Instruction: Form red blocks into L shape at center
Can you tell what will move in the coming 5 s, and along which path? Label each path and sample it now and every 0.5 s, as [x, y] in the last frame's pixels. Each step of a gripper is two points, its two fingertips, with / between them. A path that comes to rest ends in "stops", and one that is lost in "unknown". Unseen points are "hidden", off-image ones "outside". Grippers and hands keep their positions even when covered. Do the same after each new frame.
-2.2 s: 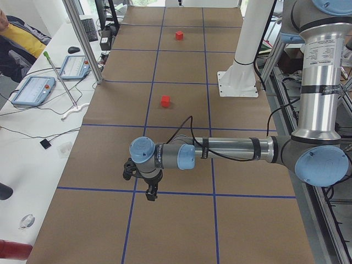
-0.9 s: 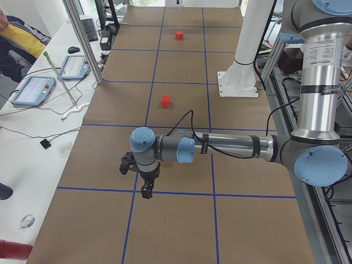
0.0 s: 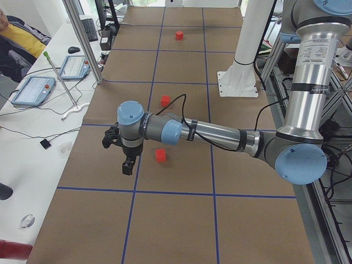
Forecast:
red cube: [179, 36] [179, 36] [179, 36] [179, 36] [179, 36] [179, 36] [179, 36] [177, 40] [172, 47] [169, 57] [172, 68]
robot's left gripper: [130, 173]/[138, 156] [128, 166]/[137, 149] [127, 165]/[136, 149] [127, 165]/[136, 149] [128, 166]/[137, 149] [128, 166]/[137, 150] stops
robot's right gripper: [172, 3]/outside [172, 5]/[171, 0] [172, 18]/[168, 13] [178, 29]/[173, 25] [181, 33]/[177, 29] [182, 36]/[178, 32] [182, 37]/[178, 33] [181, 37]/[178, 35] [170, 42]/[169, 39] [169, 61]/[169, 58] [172, 80]/[173, 75]

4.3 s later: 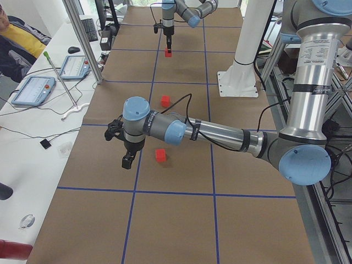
red cube: [168, 53] [171, 65] [173, 77] [175, 81] [175, 81] [175, 81] [175, 81] [175, 81] [175, 81] hidden hidden
robot's left gripper: [129, 167]/[138, 151] [130, 168]/[139, 151] [130, 168]/[139, 151] [130, 168]/[139, 151] [130, 168]/[139, 151] [130, 168]/[139, 151] [130, 168]/[139, 152] [126, 161]/[136, 146] [129, 130]/[138, 117] [148, 104]/[153, 92] [162, 101]/[164, 91]
robot's right gripper: [169, 54]/[169, 50] [170, 76]/[171, 72] [174, 83]/[175, 79] [175, 82]/[176, 78] [175, 81]/[176, 77] [176, 81]/[176, 77] [175, 82]/[176, 75] [164, 71]/[166, 64] [143, 35]/[145, 30] [152, 14]/[152, 10] [159, 13]/[159, 8]

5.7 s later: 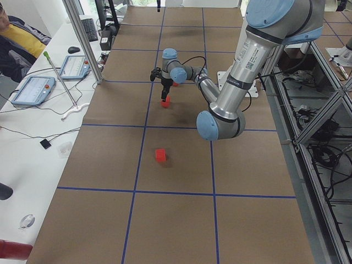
red cube: [166, 101] [166, 101] [166, 101] [165, 99] [164, 90] [162, 81] [164, 78] [167, 79] [168, 79] stops
robot's left gripper: [164, 102]/[167, 93] [163, 103]/[167, 94] [162, 105]/[166, 97] [164, 103]/[166, 98] [164, 92]/[166, 87] [160, 83]/[161, 78] [163, 81]/[164, 76] [165, 81]/[166, 76] [167, 81]/[168, 77] stops

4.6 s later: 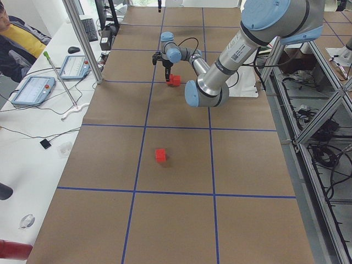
robot's left gripper: [168, 82]/[169, 77] [168, 82]/[169, 77] [169, 82]/[170, 77] [169, 82]/[170, 78] [169, 82]/[170, 78] [169, 82]/[170, 78] [168, 83]/[169, 78] [168, 83]/[169, 78] [168, 83]/[169, 78] [168, 83]/[169, 76] [161, 83]/[164, 75]

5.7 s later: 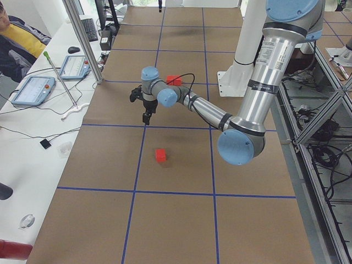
red cube: [161, 155] [161, 155] [161, 155] [161, 155] [160, 153] [160, 150] [159, 140] [154, 111] [153, 93] [159, 89] [163, 86]
robot's left gripper: [148, 123]/[154, 113] [152, 149]/[157, 136] [154, 160]/[157, 147] [154, 161]/[157, 148] [156, 161]/[158, 150] [158, 159]/[160, 150] [153, 143]/[156, 135] [141, 105]/[148, 100] [148, 90]/[155, 86] [156, 89]/[163, 86] [160, 85]/[168, 84]
robot's right gripper: [161, 14]/[161, 8] [161, 14]/[161, 9] [162, 14]/[162, 9] [162, 14]/[162, 9] [161, 14]/[162, 9] [161, 14]/[162, 9] [162, 14]/[162, 9] [162, 14]/[162, 9] [163, 14]/[163, 9] [165, 14]/[165, 9] [170, 9]/[170, 4]

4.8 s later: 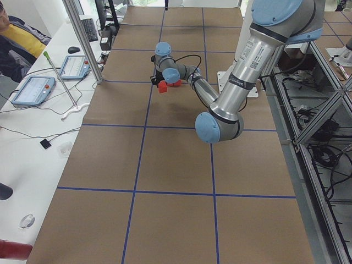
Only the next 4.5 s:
red cube: [162, 87] [164, 85] [165, 84] [168, 83] [170, 83] stops
robot's left gripper: [158, 87]/[166, 85] [161, 85]/[169, 85] [161, 83]/[169, 83] [164, 82]/[171, 82] [167, 83]/[175, 82] stops
robot's right gripper: [167, 12]/[167, 7] [172, 8]/[171, 3] stops

